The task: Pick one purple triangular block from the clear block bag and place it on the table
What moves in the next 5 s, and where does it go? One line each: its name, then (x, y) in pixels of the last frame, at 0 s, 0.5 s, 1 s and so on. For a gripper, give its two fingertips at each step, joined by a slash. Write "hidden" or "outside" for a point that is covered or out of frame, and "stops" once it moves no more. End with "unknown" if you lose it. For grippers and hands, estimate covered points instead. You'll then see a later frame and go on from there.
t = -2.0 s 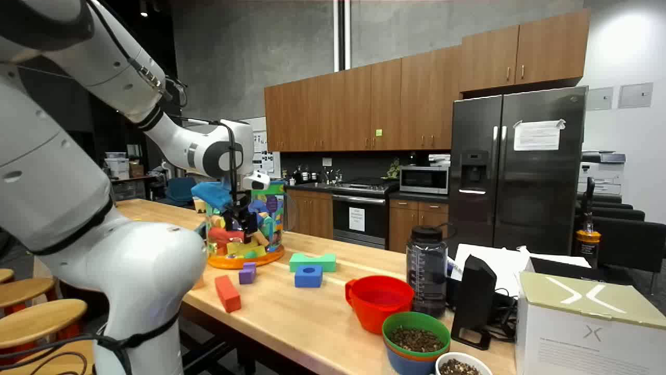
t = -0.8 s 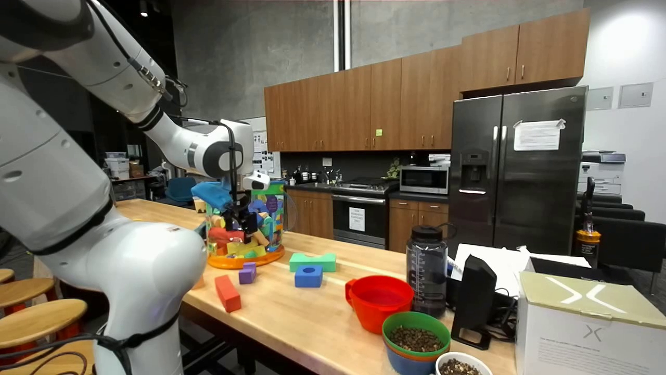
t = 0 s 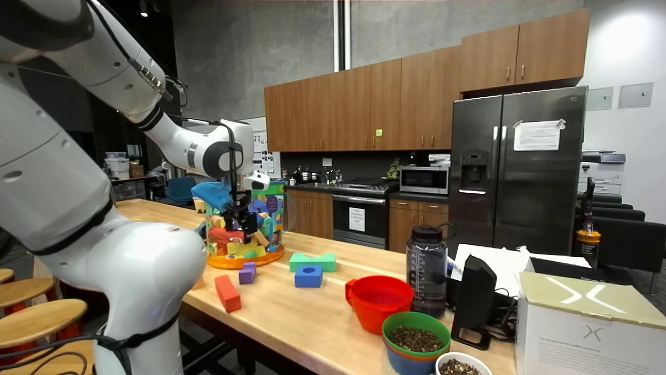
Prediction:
gripper: (247, 243)/(230, 232) (247, 242)/(230, 230) (262, 215)/(245, 205) (281, 186)/(261, 180) (289, 172)/(268, 167) (277, 173)/(257, 167) (267, 181)/(246, 175) (266, 183)/(245, 176) (266, 183)/(245, 177) (266, 183)/(244, 177) (262, 189)/(240, 183)

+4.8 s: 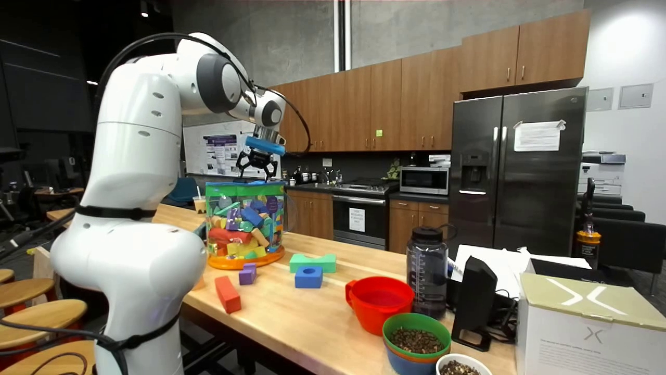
purple triangular block: (257, 206) (257, 206) (257, 206) (257, 206) (257, 206) (257, 206) (257, 206) (258, 206) (266, 197) (274, 176) (285, 167)
gripper: (264, 185)/(242, 179) (265, 194)/(243, 189) (272, 196)/(250, 193) (269, 194)/(247, 191) (257, 199)/(235, 196) (256, 206)/(234, 204) (259, 215)/(237, 214) (259, 212)/(247, 213) (272, 197)/(260, 198) (278, 177)/(267, 178) (289, 165)/(278, 168)

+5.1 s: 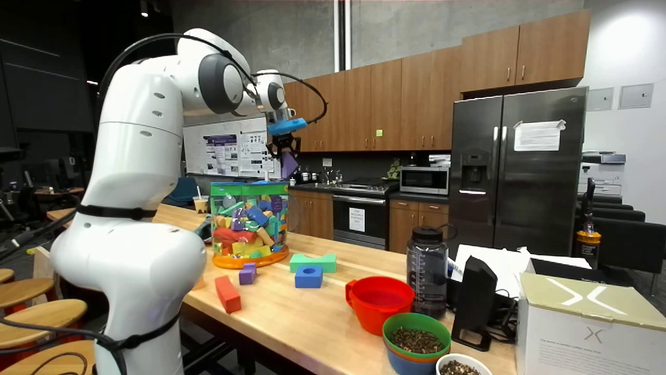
purple triangular block: (288, 165) (305, 164) (304, 176) (291, 194) (277, 212) (265, 229) (258, 236) (260, 249) (277, 258) stops
gripper: (295, 163)/(284, 166) (315, 161)/(303, 165) (311, 177)/(299, 180) (295, 196)/(284, 198) (287, 210)/(276, 212) (275, 229)/(263, 230) (268, 237)/(257, 237) (269, 236)/(256, 237) (273, 234)/(252, 235) stops

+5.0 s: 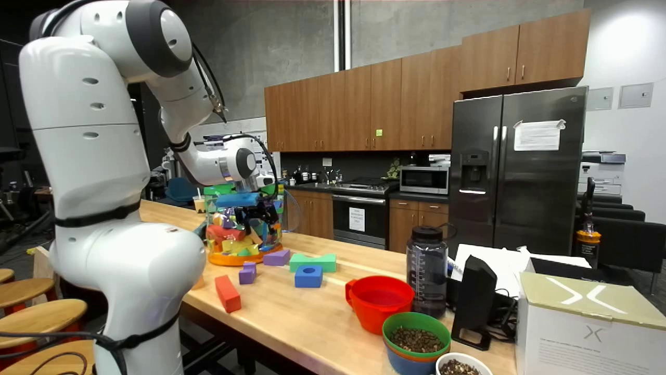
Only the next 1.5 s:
gripper: (272, 234)/(250, 234) (271, 234)/(250, 234) (274, 230)/(253, 230) (284, 218)/(263, 220)

